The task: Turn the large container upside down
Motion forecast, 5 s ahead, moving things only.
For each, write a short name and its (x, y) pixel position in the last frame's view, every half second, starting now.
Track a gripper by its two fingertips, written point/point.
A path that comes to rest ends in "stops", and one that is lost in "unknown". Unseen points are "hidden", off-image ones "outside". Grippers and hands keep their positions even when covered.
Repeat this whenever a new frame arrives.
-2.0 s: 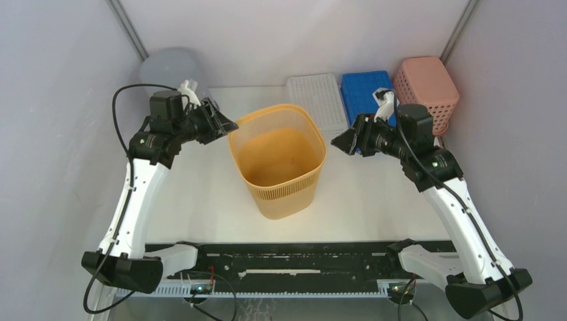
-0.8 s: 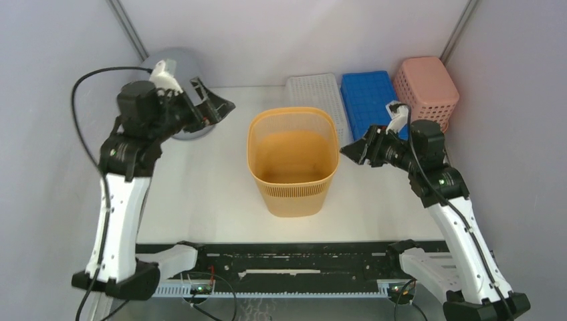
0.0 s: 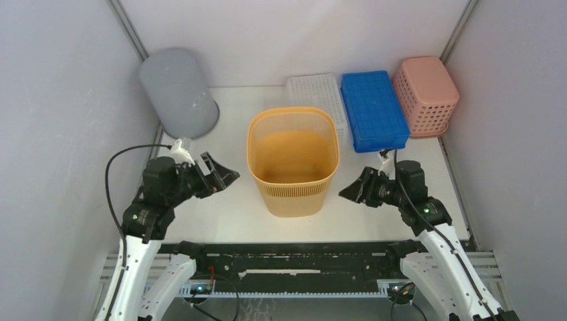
large orange plastic bin: (293, 161) (293, 161) (292, 160) (293, 159) (294, 158) (289, 158) (277, 157) (274, 156) (268, 162) (261, 170) (257, 173)
robot's left gripper: (221, 180)/(238, 174) (227, 188)/(243, 178) (240, 183)/(255, 175) (243, 177)/(258, 169) (236, 178)/(256, 169) (219, 150)/(241, 143) (219, 142)/(241, 136) (235, 144)/(258, 140) (245, 144)/(268, 140) (261, 144)/(287, 146) (271, 163)/(296, 173)
robot's right gripper: (340, 193)/(349, 195) (334, 183)/(342, 186) (327, 176)/(335, 180) (327, 175)/(334, 179) (333, 175)/(341, 180) (332, 170)/(341, 174) (311, 178)/(320, 180) (328, 153)/(336, 157) (309, 134)/(316, 139) (277, 141)/(282, 144) (291, 139)/(298, 144)

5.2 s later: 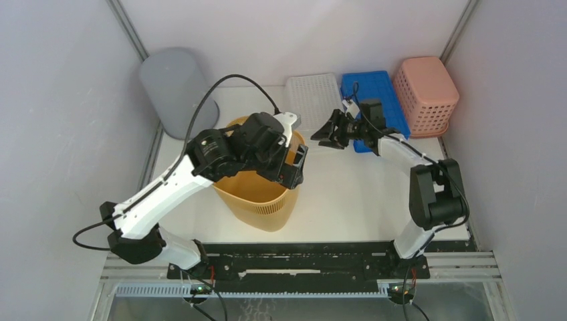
large orange plastic bin: (257, 173) (256, 173) (252, 172) (251, 171) (254, 170) (280, 167) (299, 169) (313, 173) (320, 177) (324, 182) (324, 182)
robot's left gripper: (275, 166)/(301, 179) (282, 169)/(300, 178) (290, 178)/(295, 180) (289, 181)/(291, 182) (289, 182)/(289, 182) (302, 162)/(302, 162) (294, 151)/(294, 151) (303, 155)/(303, 155) (297, 160)/(297, 160) (294, 168)/(298, 162) (292, 178)/(297, 172)
robot's right gripper: (311, 138)/(318, 142) (328, 153)/(335, 157) (338, 154)/(345, 158) (338, 158)/(345, 162) (338, 158)/(345, 162) (349, 152)/(357, 156) (375, 146)/(385, 151) (376, 146)/(386, 151) (378, 144)/(388, 150) (374, 147)/(384, 152) (372, 150)/(381, 155)

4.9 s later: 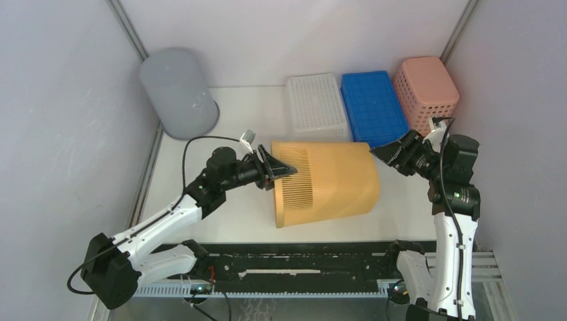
large orange plastic bin: (324, 182) (324, 182) (325, 180) (349, 174) (388, 158) (442, 148) (456, 162) (442, 163) (421, 164) (405, 165) (401, 168)
robot's left gripper: (292, 177)/(296, 170) (296, 181)/(299, 177) (300, 178)/(300, 178) (313, 164)/(313, 164) (352, 151)/(352, 151) (404, 146)/(404, 146) (411, 158)/(411, 158) (398, 175)/(395, 169) (372, 184)/(371, 177) (343, 190)/(345, 181) (324, 197)/(329, 188)
robot's right gripper: (372, 149)/(382, 155) (370, 150)/(379, 156) (369, 151)/(378, 156) (380, 131)/(390, 137) (392, 117)/(403, 122) (389, 125)/(402, 131) (388, 131)/(402, 137) (385, 140)/(398, 146) (380, 144)/(393, 149) (376, 145)/(388, 151) (377, 138)/(389, 143)

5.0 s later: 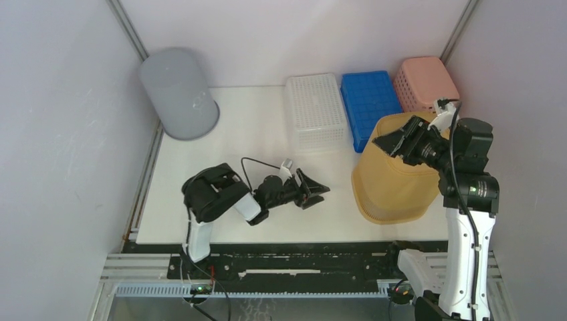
large orange plastic bin: (401, 168) (400, 168) (399, 168) (388, 165) (382, 163) (383, 163) (384, 163) (384, 162) (389, 162) (384, 165) (379, 168)
robot's left gripper: (324, 197)/(329, 188) (310, 193)/(321, 189) (293, 193)/(306, 191) (283, 189)/(295, 187) stops
robot's right gripper: (376, 139)/(388, 143) (386, 139)/(399, 143) (369, 125)/(381, 128) (341, 132)/(352, 133) (330, 137)/(340, 138) (348, 135)/(359, 137) (344, 146)/(354, 147) (351, 145)/(362, 147) (382, 152)/(392, 155) (381, 165)/(390, 167) (359, 172)/(367, 172)

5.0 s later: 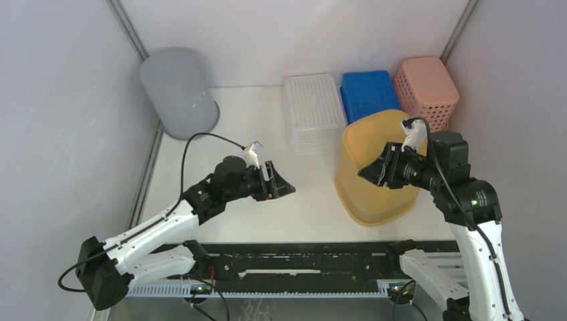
large orange plastic bin: (379, 168) (375, 181) (358, 184) (335, 193) (316, 195) (315, 195) (315, 195) (313, 194) (295, 185) (278, 173) (260, 158)
robot's left gripper: (281, 191)/(294, 189) (281, 191)/(294, 189) (274, 190)/(287, 188) (260, 185)/(273, 183) (256, 185)/(269, 183) (255, 185)/(268, 183) (254, 191)/(266, 189) (264, 202)/(276, 200) (245, 188)/(259, 182) (229, 180)/(243, 171) (213, 170)/(225, 158)
robot's right gripper: (359, 172)/(367, 172) (346, 173)/(354, 173) (321, 161)/(328, 161) (293, 151)/(299, 151) (290, 146)/(296, 146) (342, 148)/(350, 147) (363, 174)/(371, 177) (354, 197)/(360, 201) (330, 202)/(337, 205) (310, 189)/(318, 192) (292, 172)/(300, 175)

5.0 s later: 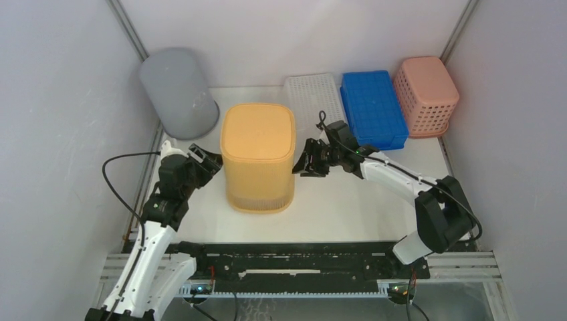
large orange plastic bin: (259, 157) (251, 146) (251, 139) (251, 141) (254, 144) (252, 141) (246, 137) (236, 128) (232, 120) (233, 115) (233, 115)
robot's left gripper: (212, 169)/(224, 157) (205, 156)/(216, 143) (208, 155)/(218, 143) (208, 175)/(221, 161) (211, 178)/(224, 165) (205, 167)/(218, 153) (198, 161)/(210, 145) (189, 160)/(204, 143) (192, 164)/(207, 148) (214, 167)/(230, 153) (219, 170)/(235, 156)
robot's right gripper: (290, 172)/(299, 174) (279, 164)/(287, 166) (281, 150)/(290, 152) (282, 134)/(292, 137) (291, 167)/(301, 168) (293, 176)/(303, 177) (276, 191)/(286, 190) (251, 195)/(263, 192) (242, 172)/(254, 171) (266, 164)/(278, 161) (296, 181)/(307, 179)

